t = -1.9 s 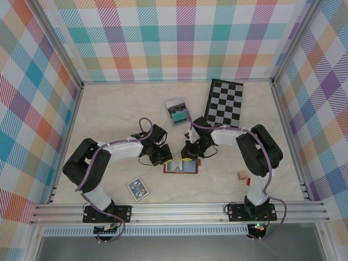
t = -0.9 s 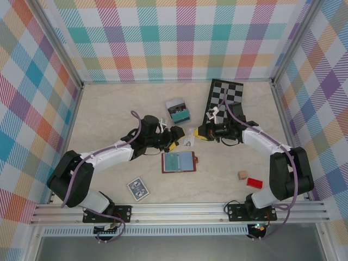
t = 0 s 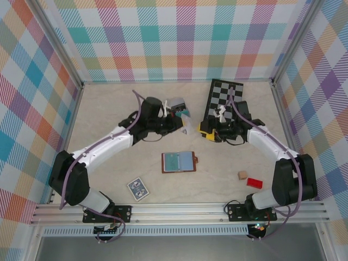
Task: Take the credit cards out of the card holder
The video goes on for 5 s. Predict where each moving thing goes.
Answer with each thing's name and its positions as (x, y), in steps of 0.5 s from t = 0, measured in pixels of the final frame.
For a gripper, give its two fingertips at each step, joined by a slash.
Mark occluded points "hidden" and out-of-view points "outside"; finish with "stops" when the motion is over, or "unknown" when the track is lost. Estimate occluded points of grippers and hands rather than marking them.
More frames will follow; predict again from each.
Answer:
white credit card: (185, 124) (180, 101) (181, 89) (181, 93) (178, 97) (177, 99) (176, 101) stops
robot's left gripper: (183, 124)/(183, 124) (177, 104)/(177, 104) (177, 91)/(177, 91) (178, 95)/(178, 95) (175, 97)/(175, 97) (175, 98)/(175, 98) (175, 101)/(175, 101) (172, 98)/(173, 101) (167, 94)/(174, 99) (151, 121)/(162, 119) (135, 147)/(151, 140)
robot's right gripper: (197, 130)/(203, 135) (202, 131)/(215, 138) (204, 133)/(218, 141) (204, 133)/(218, 140) (204, 133)/(218, 140) (204, 133)/(218, 140) (204, 133)/(218, 140) (204, 133)/(218, 141) (202, 135)/(216, 141) (183, 149)/(197, 149) (172, 162)/(187, 156)

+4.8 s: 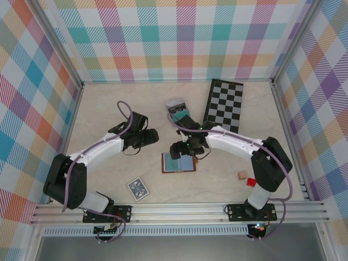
teal credit card: (172, 162) (173, 162) (174, 162) (175, 162) (175, 161) (175, 161) (176, 161) (176, 161) (178, 161) (182, 161) (185, 160)
robot's left gripper: (143, 141)/(155, 137) (133, 152)/(149, 144) (148, 156)/(158, 150) (164, 160)/(168, 157) (168, 159)/(171, 158) (168, 161)/(170, 159) (170, 160)/(171, 159) (167, 160)/(169, 159) (183, 159)/(190, 156) (178, 156)/(183, 154) (175, 158)/(178, 157)
robot's right gripper: (175, 156)/(190, 152) (174, 165)/(189, 159) (178, 164)/(188, 159) (179, 163)/(189, 159) (179, 163)/(189, 159) (179, 162)/(189, 159) (179, 162)/(188, 160) (183, 146)/(194, 144) (190, 143)/(202, 143) (193, 142)/(203, 142) (184, 152)/(191, 152)

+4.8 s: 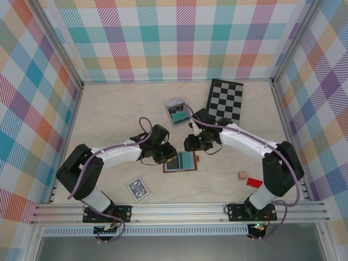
teal credit card: (184, 160) (185, 160) (185, 160) (185, 161) (186, 161) (184, 161) (180, 161) (168, 151) (175, 141) (177, 137) (179, 133)
robot's left gripper: (173, 158)/(176, 156) (177, 159)/(180, 158) (178, 160)/(181, 159) (177, 161)/(179, 159) (179, 160)/(180, 159) (178, 159)/(179, 159) (174, 159)/(174, 159) (163, 147)/(163, 147) (170, 139)/(170, 139) (173, 132)/(173, 132) (171, 133)/(171, 133)
robot's right gripper: (187, 149)/(194, 148) (187, 157)/(191, 156) (188, 159)/(192, 159) (189, 159)/(192, 159) (189, 160)/(192, 159) (189, 160)/(191, 159) (189, 159)/(192, 159) (186, 150)/(193, 149) (182, 138)/(191, 142) (179, 134)/(183, 138) (181, 135)/(182, 136)

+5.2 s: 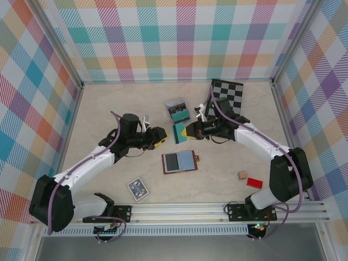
teal credit card: (179, 133) (182, 114) (180, 108) (180, 108) (181, 107) (181, 110) (182, 114) (181, 117) stops
robot's left gripper: (164, 139)/(168, 135) (147, 151)/(159, 142) (146, 148)/(162, 139) (146, 147)/(162, 138) (147, 147)/(162, 138) (147, 148)/(162, 139) (147, 148)/(163, 139) (148, 148)/(163, 139) (148, 148)/(164, 139) (147, 149)/(163, 140) (150, 160)/(164, 152)
robot's right gripper: (183, 134)/(183, 134) (186, 117)/(186, 117) (184, 109)/(184, 109) (183, 109)/(183, 109) (186, 109)/(186, 109) (186, 110)/(186, 110) (186, 115)/(186, 115) (187, 119)/(187, 117) (187, 115)/(188, 113) (188, 106)/(190, 102) (191, 123)/(195, 121)

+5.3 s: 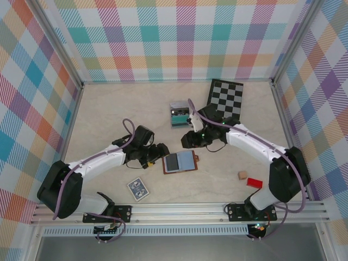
robot's left gripper: (155, 162)/(167, 155) (165, 162)/(171, 158) (167, 161)/(170, 159) (167, 162)/(170, 159) (167, 162)/(170, 160) (167, 162)/(170, 160) (163, 164)/(167, 162) (166, 159)/(168, 157) (170, 164)/(172, 163) (168, 166)/(169, 166) (171, 161)/(172, 161)
robot's right gripper: (182, 145)/(187, 144) (176, 154)/(180, 155) (177, 158)/(180, 159) (178, 162)/(180, 162) (177, 162)/(179, 162) (177, 163)/(177, 163) (181, 161)/(181, 161) stops

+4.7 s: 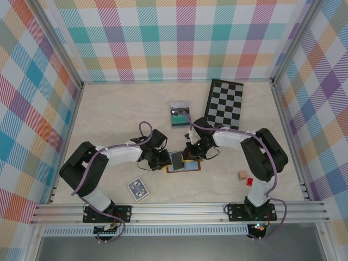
black credit card: (178, 160) (178, 160) (179, 160) (180, 160) (182, 159) (182, 159) (182, 160) (183, 160) (184, 159) (189, 154) (193, 146)
robot's left gripper: (168, 166)/(169, 165) (172, 160)/(172, 160) (173, 161)/(173, 161) (172, 161)/(172, 161) (172, 161)/(172, 161) (177, 157)/(177, 157) (177, 159)/(177, 159) (175, 160)/(175, 160) (175, 160)/(175, 160) (175, 160)/(175, 160) (166, 152)/(175, 149)
robot's right gripper: (183, 160)/(183, 160) (183, 160)/(183, 160) (183, 160)/(184, 161) (184, 159)/(184, 159) (188, 158)/(188, 158) (186, 158)/(187, 158) (187, 159)/(187, 159) (187, 158)/(189, 159) (185, 159)/(187, 160) (190, 156)/(190, 156) (197, 141)/(197, 141)

